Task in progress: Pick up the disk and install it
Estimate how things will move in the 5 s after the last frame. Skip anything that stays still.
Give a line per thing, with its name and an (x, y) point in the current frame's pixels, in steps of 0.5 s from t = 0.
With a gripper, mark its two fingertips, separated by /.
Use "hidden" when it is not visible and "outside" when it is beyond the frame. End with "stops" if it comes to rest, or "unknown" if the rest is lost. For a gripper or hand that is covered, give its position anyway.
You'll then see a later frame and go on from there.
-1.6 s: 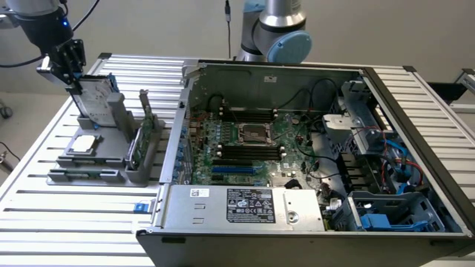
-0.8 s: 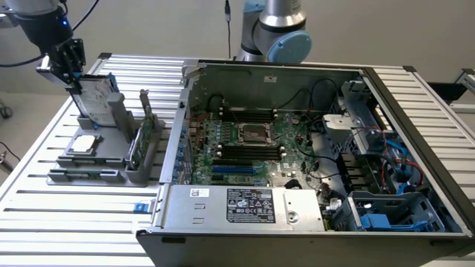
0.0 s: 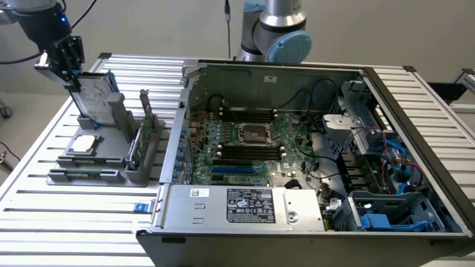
hard disk in blue caddy: (96, 100) (95, 97) (94, 94) (92, 90) (89, 82) (86, 74) (86, 68) (90, 62) (94, 57) (98, 52) (106, 46)
gripper: (82, 86)/(78, 92) (81, 84)/(77, 90) (79, 81)/(75, 87) (77, 76)/(72, 82) (73, 68)/(68, 74) (68, 59)/(63, 65) (66, 53)/(61, 58) (67, 47)/(61, 53) (71, 42)/(66, 48) (78, 36)/(73, 42) (85, 28)/(80, 33)

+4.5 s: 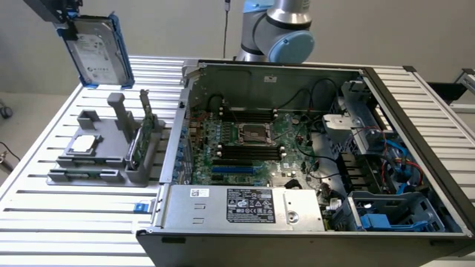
hard disk in blue caddy: (98, 52) (106, 46) (113, 41) (121, 35) (129, 30) (139, 27) (150, 26) (161, 27) (173, 28) (186, 30) (199, 31)
gripper: (78, 36)/(73, 42) (85, 28)/(80, 33) (92, 19)/(88, 25) (100, 12)/(95, 17) (108, 5)/(103, 11) (118, 2)/(114, 8) (129, 2)/(125, 7) (141, 2)/(138, 7) (153, 2)/(150, 8) (166, 4)/(163, 9) (179, 5)/(176, 11)

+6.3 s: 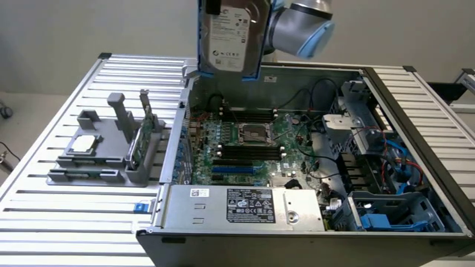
hard disk in blue caddy: (234, 36) (248, 38) (257, 41) (263, 44) (277, 47) (291, 49) (305, 52) (319, 55) (329, 60) (338, 66) (346, 73)
gripper: (214, 10)/(213, 16) (228, 13)/(228, 19) (239, 17)/(240, 23) (243, 21)/(243, 28) (255, 24)/(256, 31) (269, 27)/(271, 34) (285, 30)/(287, 38) (299, 34)/(302, 42) (309, 38)/(313, 47) (318, 44)/(322, 53) (326, 50)/(330, 60)

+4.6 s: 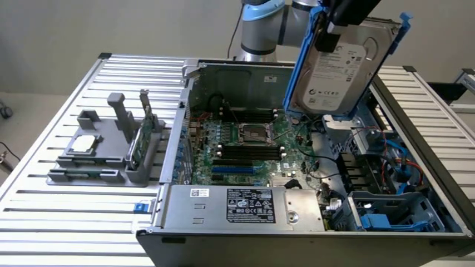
hard disk in blue caddy: (340, 67) (348, 74) (354, 83) (361, 92) (368, 103) (376, 113) (384, 124) (396, 132) (407, 139) (416, 145) (423, 151)
gripper: (319, 45)/(324, 54) (327, 52)/(332, 62) (332, 60)/(337, 71) (338, 70)/(343, 81) (344, 79)/(350, 92) (350, 89)/(357, 103) (358, 99)/(366, 114) (369, 108)/(378, 123) (382, 114)/(391, 129) (395, 120)/(404, 136) (405, 127)/(415, 143)

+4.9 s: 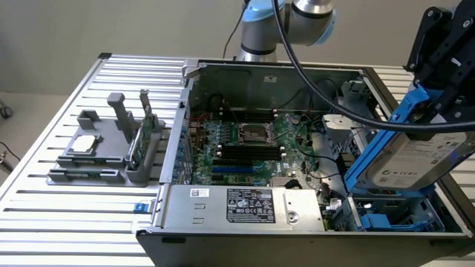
hard disk in blue caddy: (423, 150) (425, 154) (426, 158) (428, 163) (430, 167) (430, 169) (429, 171) (427, 173) (426, 175) (424, 176) (423, 178)
gripper: (403, 125)/(413, 141) (411, 132)/(421, 148) (411, 138)/(421, 154) (410, 141)/(420, 157) (410, 144)/(420, 160) (410, 146)/(420, 162) (410, 148)/(419, 164) (409, 151)/(418, 167) (407, 153)/(417, 169) (405, 155)/(415, 171) (404, 156)/(413, 172)

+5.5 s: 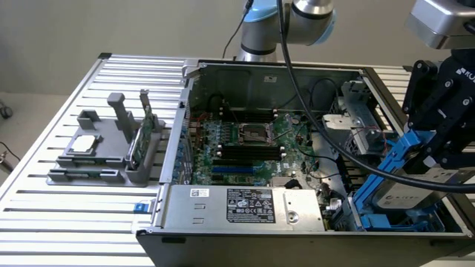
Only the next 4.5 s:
hard disk in blue caddy: (422, 179) (421, 181) (419, 182) (417, 182) (415, 184) (413, 187) (410, 190) (407, 193) (405, 196) (403, 198)
gripper: (401, 158)/(410, 174) (400, 159)/(409, 175) (399, 160)/(407, 176) (396, 159)/(405, 174) (394, 161)/(402, 176) (391, 164)/(399, 179) (388, 168)/(396, 183) (385, 172)/(393, 187) (382, 175)/(389, 190) (379, 179)/(386, 193)

